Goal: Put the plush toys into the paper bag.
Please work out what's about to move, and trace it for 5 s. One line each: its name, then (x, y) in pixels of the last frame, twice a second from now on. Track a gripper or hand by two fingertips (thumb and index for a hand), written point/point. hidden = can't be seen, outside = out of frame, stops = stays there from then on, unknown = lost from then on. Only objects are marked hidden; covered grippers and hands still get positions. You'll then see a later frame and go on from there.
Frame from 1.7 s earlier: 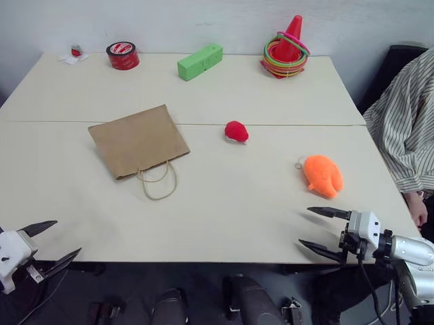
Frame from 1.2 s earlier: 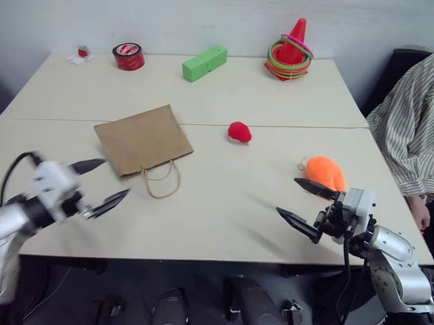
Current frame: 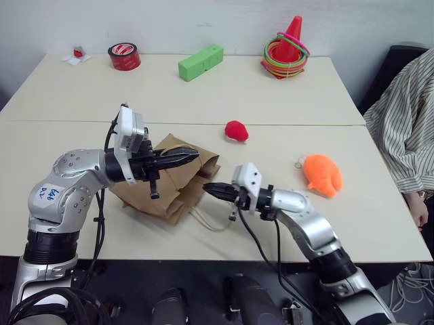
brown paper bag: (166, 178) (164, 178) (164, 178) (166, 179) (168, 180) (168, 181) (167, 182) (165, 182) (163, 183) (162, 185) (158, 185)
orange plush toy: (323, 175) (323, 175) (323, 175) (323, 175) (323, 174) (323, 171) (300, 173) (224, 185) (180, 192) (182, 194) (177, 194)
left gripper: (199, 152)/(199, 155) (187, 130)/(188, 133) (184, 121)/(184, 124) (192, 131)/(192, 133) (195, 136)/(196, 139) (195, 138)/(195, 141) (196, 141)/(196, 143) (204, 146)/(204, 149) (206, 146)/(206, 149) (196, 138)/(197, 141) (180, 129)/(181, 132)
right gripper: (203, 186)/(203, 188) (190, 190)/(190, 192) (188, 189)/(185, 195) (200, 182)/(194, 195) (246, 171)/(238, 189) (293, 166)/(285, 177) (299, 168)/(292, 176) (222, 181)/(217, 187) (184, 181)/(180, 197) (220, 169)/(211, 200) (288, 167)/(269, 185)
human hand: (418, 226)/(422, 227) (417, 226)/(421, 227) (416, 226)/(420, 227) (416, 226)/(420, 227) (419, 226)/(423, 227) (420, 221)/(424, 223) (420, 218)/(423, 220) (418, 222)/(422, 224) (416, 223)/(420, 225) (414, 218)/(417, 221) (406, 210)/(410, 214)

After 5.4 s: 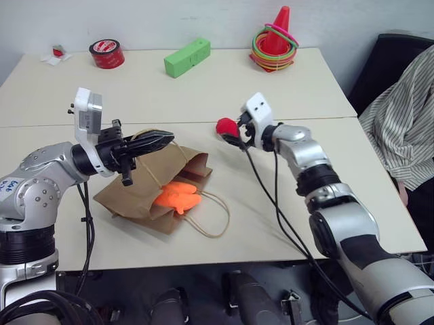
brown paper bag: (155, 188) (153, 187) (154, 186) (153, 186) (153, 187) (134, 196) (138, 192) (138, 192) (150, 190) (196, 173) (199, 173)
orange plush toy: (176, 196) (175, 196) (175, 195) (173, 194) (171, 193) (154, 202) (156, 200) (155, 200) (158, 200) (202, 169) (207, 171)
red plush toy: (228, 129) (224, 128) (223, 128) (208, 144) (182, 173) (161, 181) (161, 180) (159, 179) hidden hidden hidden
left gripper: (174, 134)/(174, 137) (170, 135)/(170, 138) (170, 133)/(171, 136) (174, 134)/(175, 137) (181, 136)/(182, 139) (180, 133)/(180, 136) (178, 136)/(179, 139) (179, 139)/(180, 143) (181, 138)/(182, 142) (176, 115)/(177, 118) (158, 126)/(165, 150)
right gripper: (235, 122)/(221, 135) (232, 127)/(228, 136) (232, 122)/(231, 126) (220, 135)/(220, 138) (192, 160)/(191, 163) (171, 169)/(170, 172) (189, 175)/(186, 211) (206, 198)/(199, 221) (192, 207)/(192, 209) (243, 141)/(243, 143) (275, 152)/(282, 164)
human hand: (402, 202)/(406, 207) (401, 196)/(405, 201) (404, 194)/(408, 199) (407, 195)/(411, 200) (412, 196)/(415, 201) (413, 198)/(416, 203) (410, 202)/(413, 208) (408, 201)/(410, 207) (410, 206)/(413, 211) outside outside

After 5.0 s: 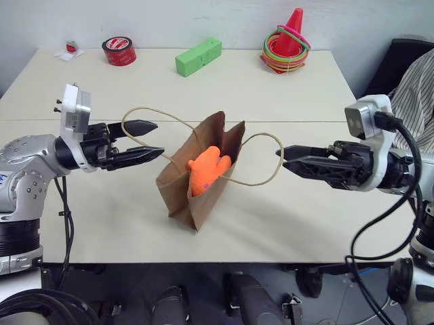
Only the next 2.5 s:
brown paper bag: (199, 173) (201, 173) (203, 171) (200, 162) (214, 177) (228, 199)
orange plush toy: (207, 171) (207, 172) (210, 169) (205, 160) (216, 170) (231, 188)
left gripper: (158, 126)/(165, 150) (135, 165)/(140, 193) (171, 174)/(189, 207) (184, 169)/(202, 181) (187, 164)/(200, 175) (191, 168)/(199, 180)
right gripper: (275, 152)/(282, 164) (279, 181)/(277, 198) (215, 204)/(215, 207) (199, 198)/(199, 200) (242, 198)/(241, 201) (297, 197)/(296, 200)

